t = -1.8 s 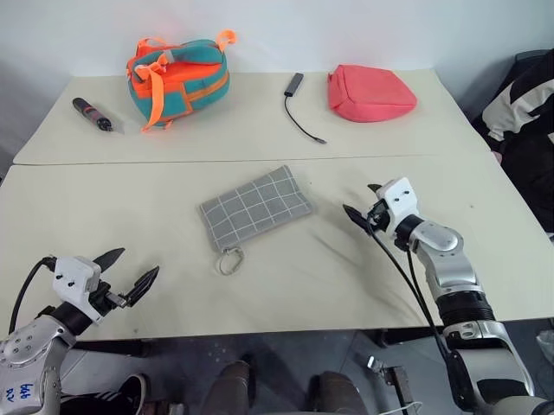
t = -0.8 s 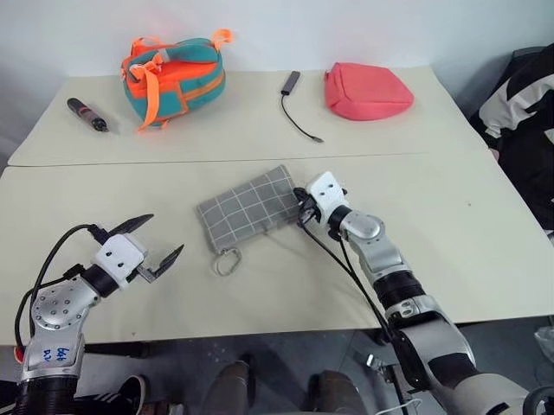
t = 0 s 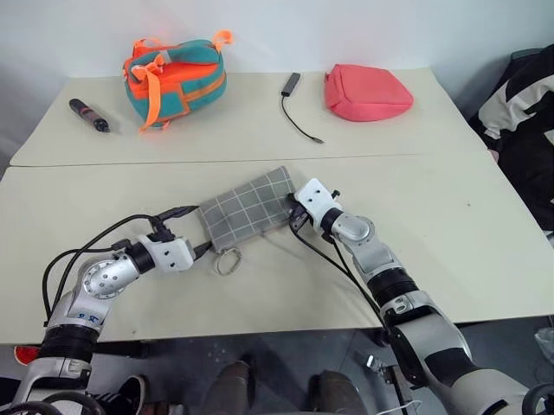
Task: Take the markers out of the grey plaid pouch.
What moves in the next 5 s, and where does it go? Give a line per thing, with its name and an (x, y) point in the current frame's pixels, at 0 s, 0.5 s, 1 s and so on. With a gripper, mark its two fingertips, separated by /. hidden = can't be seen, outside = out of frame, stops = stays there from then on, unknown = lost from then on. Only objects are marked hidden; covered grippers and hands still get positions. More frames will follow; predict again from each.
grey plaid pouch: (253, 209) (255, 208) (263, 204) (271, 200) (279, 201) (279, 201) (278, 201) (280, 201) (284, 201) (278, 205) (270, 211)
left gripper: (199, 207)/(214, 242) (216, 207)/(223, 239) (230, 214)/(232, 233) (243, 220)/(241, 227) (252, 222)/(249, 229) (252, 223)/(249, 230) (252, 223)/(249, 230) (256, 224)/(253, 231) (259, 222)/(256, 229) (250, 225)/(247, 231) (239, 228)/(236, 234)
right gripper: (287, 204)/(288, 195) (288, 205)/(290, 195) (282, 238)/(288, 220) (276, 271)/(286, 245) (262, 259)/(272, 247) (268, 250)/(270, 245) (270, 250)/(277, 239) (266, 253)/(281, 235) (264, 250)/(277, 237) (290, 240)/(299, 231) (323, 229)/(328, 223)

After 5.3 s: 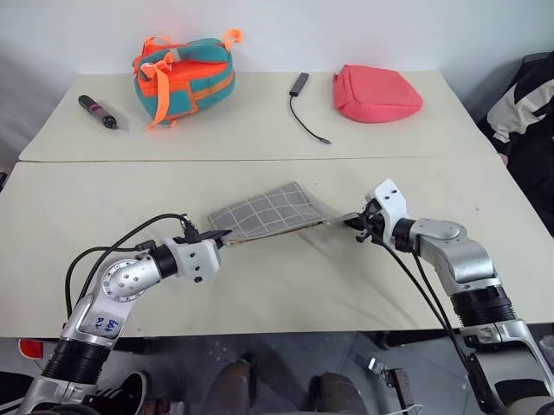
grey plaid pouch: (265, 214) (269, 211) (276, 209) (287, 210) (301, 214) (307, 215) (310, 214) (314, 214) (317, 219) (322, 233) (325, 236)
left gripper: (232, 231)/(229, 236) (233, 224)/(231, 230) (234, 221)/(235, 226) (245, 223)/(246, 229) (260, 227)/(261, 234) (265, 225)/(266, 233) (267, 224)/(268, 231) (269, 223)/(271, 229) (277, 228)/(278, 233) (291, 241)/(292, 245) (293, 245)/(294, 248)
right gripper: (343, 222)/(345, 218) (306, 220)/(319, 213) (262, 217)/(288, 207) (259, 220)/(281, 210) (273, 225)/(286, 216) (279, 225)/(287, 217) (280, 223)/(287, 216) (280, 220)/(286, 214) (287, 223)/(291, 217) (303, 235)/(304, 227) (300, 242)/(302, 232)

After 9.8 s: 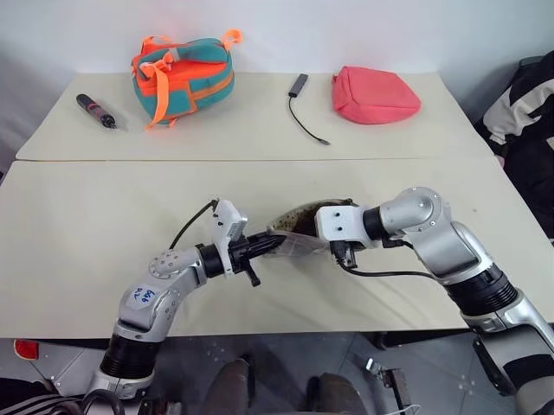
grey plaid pouch: (318, 230) (319, 235) (318, 231) (315, 227) (316, 235) (319, 239) (321, 240) (320, 239) (319, 237) (318, 231) (311, 219)
left gripper: (286, 235)/(287, 239) (286, 246)/(287, 249) (287, 243)/(287, 247) (282, 233)/(283, 236) (284, 238)/(285, 242) (284, 243)/(285, 247) (284, 245)/(285, 248) (285, 244)/(286, 247) (287, 243)/(287, 246) (283, 235)/(284, 238) (278, 224)/(279, 227)
right gripper: (294, 237)/(298, 227) (293, 241)/(298, 228) (294, 241)/(300, 227) (299, 238)/(301, 224) (299, 241)/(301, 227) (299, 244)/(301, 231) (300, 246)/(302, 236) (300, 245)/(301, 237) (299, 243)/(299, 237) (296, 234)/(298, 228) (298, 218)/(301, 211)

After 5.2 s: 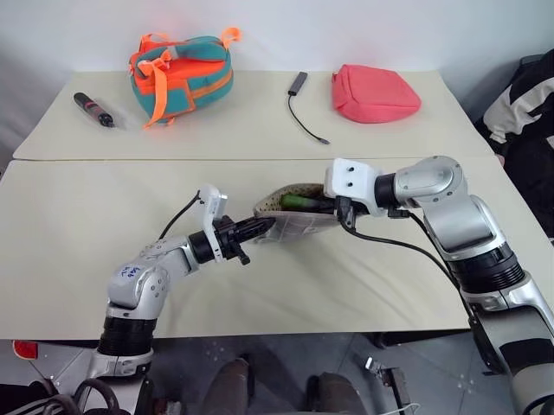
grey plaid pouch: (307, 213) (302, 202) (289, 188) (285, 186) (289, 190) (295, 191) (307, 202) (318, 209) (313, 221) (309, 237) (309, 234)
green highlighter: (310, 206) (300, 192) (315, 160) (390, 207) (379, 214) (379, 214) hidden hidden (379, 214) (376, 214) (374, 214)
black marker with red cap: hidden hidden hidden (271, 195) (278, 197) (284, 198) (296, 207) hidden hidden hidden hidden
left gripper: (275, 219)/(276, 222) (271, 208)/(271, 211) (260, 199)/(260, 202) (252, 201)/(253, 205) (255, 201)/(256, 205) (263, 202)/(264, 206) (276, 212)/(276, 216) (287, 225)/(287, 228) (285, 228)/(286, 231) (278, 243)/(279, 246) (278, 241)/(278, 245)
right gripper: (300, 210)/(304, 203) (296, 196)/(302, 188) (313, 165)/(318, 153) (385, 211)/(391, 203) (366, 211)/(374, 195) (320, 178)/(328, 152) (299, 208)/(307, 193) (294, 220)/(300, 206) (292, 232)/(296, 217) (285, 248)/(289, 237) (284, 245)/(286, 237)

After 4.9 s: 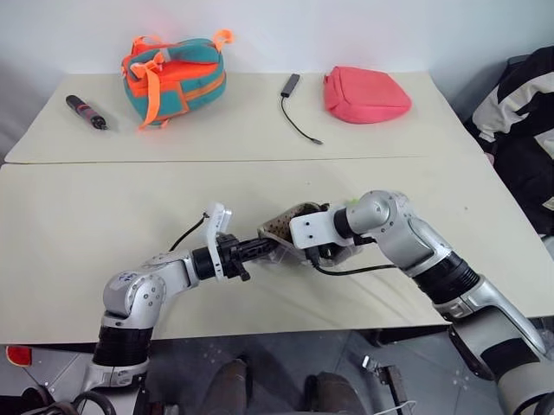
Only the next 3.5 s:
grey plaid pouch: (308, 235) (310, 231) (313, 214) (292, 180) (255, 182) (170, 164) (186, 189) (192, 196)
black marker with red cap: hidden hidden hidden (312, 203) (319, 211) (332, 219) (330, 222) (331, 224)
left gripper: (278, 243)/(279, 246) (276, 233)/(277, 237) (283, 226)/(283, 230) (266, 208)/(267, 213) (225, 195)/(227, 200) (138, 178)/(140, 183) (163, 203)/(175, 220) (163, 216)/(194, 238)
right gripper: (283, 246)/(286, 239) (287, 237)/(288, 231) (297, 211)/(299, 205) (298, 206)/(301, 200) (308, 216)/(311, 208) (332, 224)/(337, 214) (327, 229)/(335, 213) (324, 229)/(342, 201)

